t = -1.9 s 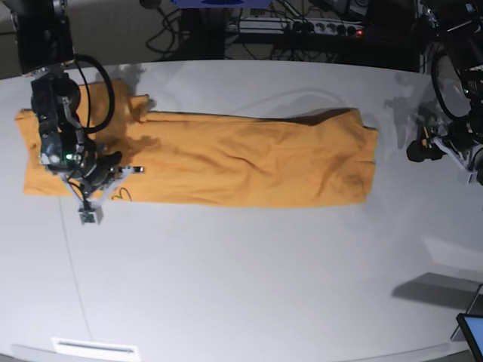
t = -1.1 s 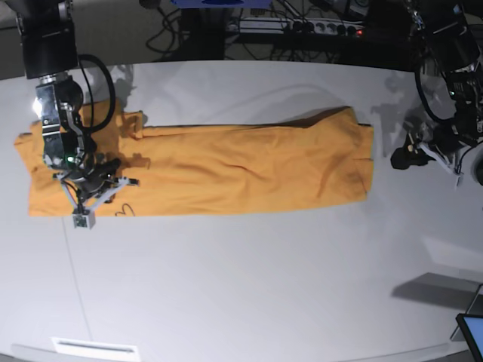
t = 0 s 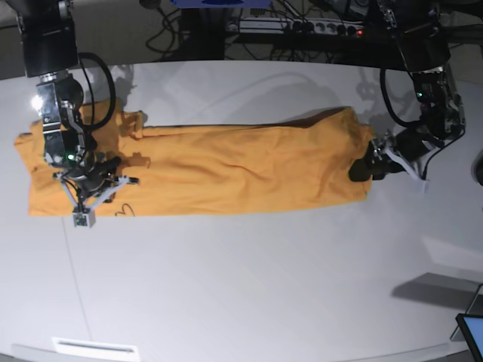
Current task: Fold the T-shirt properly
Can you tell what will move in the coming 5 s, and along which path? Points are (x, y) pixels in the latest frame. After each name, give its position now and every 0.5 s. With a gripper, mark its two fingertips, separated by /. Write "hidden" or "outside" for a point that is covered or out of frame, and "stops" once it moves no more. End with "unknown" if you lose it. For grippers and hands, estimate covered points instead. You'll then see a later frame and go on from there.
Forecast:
orange T-shirt: (192, 164) (192, 164) (190, 164) (193, 162) (207, 154) (227, 147) (240, 146) (251, 149) (256, 155) (252, 158) (238, 157)
robot's left gripper: (364, 170)/(350, 171) (352, 170)/(340, 173) (328, 175)/(315, 174) (324, 167)/(322, 167) (366, 165)/(365, 166) (376, 184)/(375, 184) (389, 190)/(388, 190) (409, 200)/(407, 200) (407, 194)/(406, 195) (396, 214)/(395, 214) (349, 222)/(348, 223)
robot's right gripper: (109, 190)/(109, 190) (109, 190)/(109, 190) (109, 190)/(109, 190) (111, 190)/(111, 190) (128, 186)/(128, 186) (167, 159)/(167, 159) (165, 174)/(165, 174) (170, 176)/(170, 176) (174, 158)/(173, 158) (173, 157)/(173, 157) (174, 148)/(174, 149)

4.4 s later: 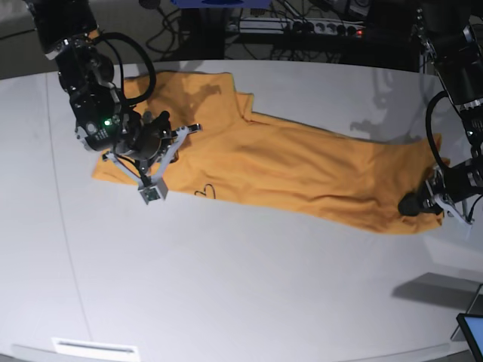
orange T-shirt: (255, 158) (240, 157) (226, 156) (211, 155) (206, 152) stops
robot's left gripper: (401, 208)/(400, 209) (356, 213)/(355, 214) (312, 227)/(311, 228) (275, 227)/(274, 227) (238, 213)/(236, 213) (226, 200)/(225, 200) (215, 191)/(213, 191) (212, 189)/(210, 189) (209, 185)/(207, 185) (218, 187)/(197, 187) (253, 200)/(232, 200)
robot's right gripper: (173, 157)/(173, 157) (174, 151)/(174, 151) (168, 151)/(168, 151) (156, 154)/(155, 154) (156, 155)/(156, 155) (155, 156)/(155, 156) (154, 163)/(154, 163) stops

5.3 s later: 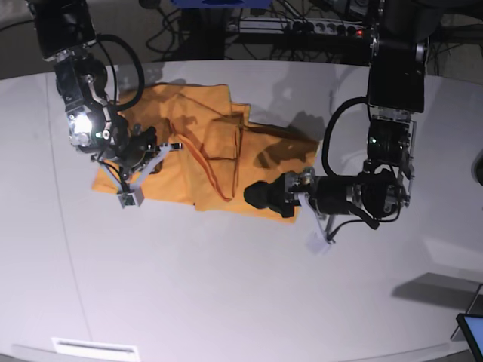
robot's left gripper: (270, 193)/(249, 191) (284, 195)/(263, 193) (271, 196)/(271, 196) (253, 179)/(253, 179) (258, 168)/(258, 168) (263, 179)/(263, 179) (261, 174)/(261, 174) (270, 174)/(270, 174) (279, 166)/(279, 166) stops
robot's right gripper: (153, 165)/(153, 165) (153, 166)/(153, 166) (153, 166)/(153, 166) (153, 166)/(153, 166) (153, 166)/(153, 166) (147, 164)/(147, 164) (147, 163)/(147, 163) (147, 163)/(147, 163) (153, 169)/(153, 169) (204, 156)/(203, 156) (269, 148)/(269, 148)

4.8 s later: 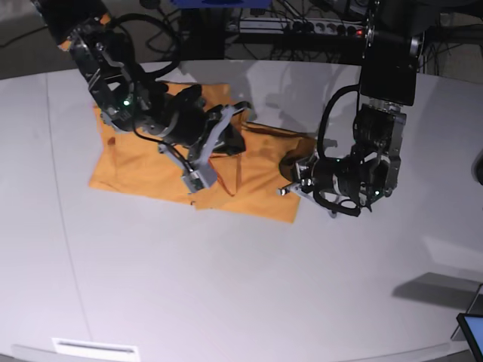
robot's left gripper: (281, 164)/(281, 164) (280, 162)/(280, 162) (281, 162)/(281, 162) (283, 167)/(283, 168) (288, 158)/(288, 158) stops
robot's right gripper: (245, 148)/(245, 148) (287, 156)/(287, 156) (297, 159)/(297, 159) (296, 161)/(296, 161) (217, 186)/(217, 186) (191, 190)/(191, 190) (207, 209)/(207, 209) (282, 172)/(282, 172) (265, 159)/(265, 159) (222, 167)/(222, 167) (196, 169)/(196, 169)

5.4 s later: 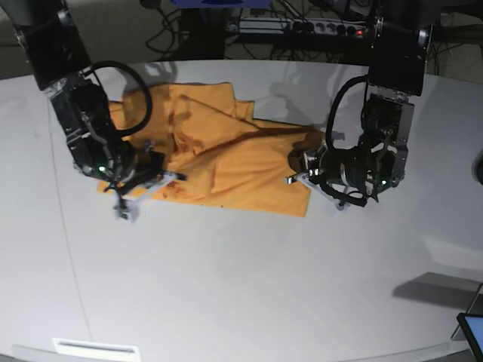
robot's right gripper: (160, 176)/(160, 176) (194, 189)/(194, 189) (265, 173)/(265, 173) (252, 180)/(252, 180) (198, 169)/(198, 169) (188, 133)/(188, 133) (155, 157)/(155, 157) (208, 179)/(207, 179) (197, 157)/(197, 157) (170, 122)/(170, 122) (108, 166)/(108, 166)

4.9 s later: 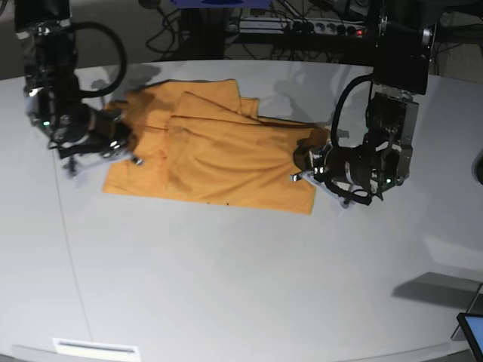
robot's left gripper: (296, 154)/(296, 154) (296, 154)/(296, 154) (299, 153)/(299, 153) (300, 153)/(300, 153) (300, 153)/(300, 153) (300, 153)/(300, 154) (300, 154)/(300, 154) (300, 153)/(300, 154) (300, 154)/(300, 154) (297, 153)/(297, 153) (279, 153)/(279, 153)
robot's right gripper: (127, 154)/(126, 154) (91, 176)/(86, 172) (98, 161)/(88, 152) (99, 152)/(91, 140) (97, 145)/(89, 133) (122, 140)/(114, 131) (135, 141)/(127, 132) (159, 156)/(151, 148) (155, 149)/(154, 149) (138, 151)/(138, 150) (133, 152)/(132, 151)

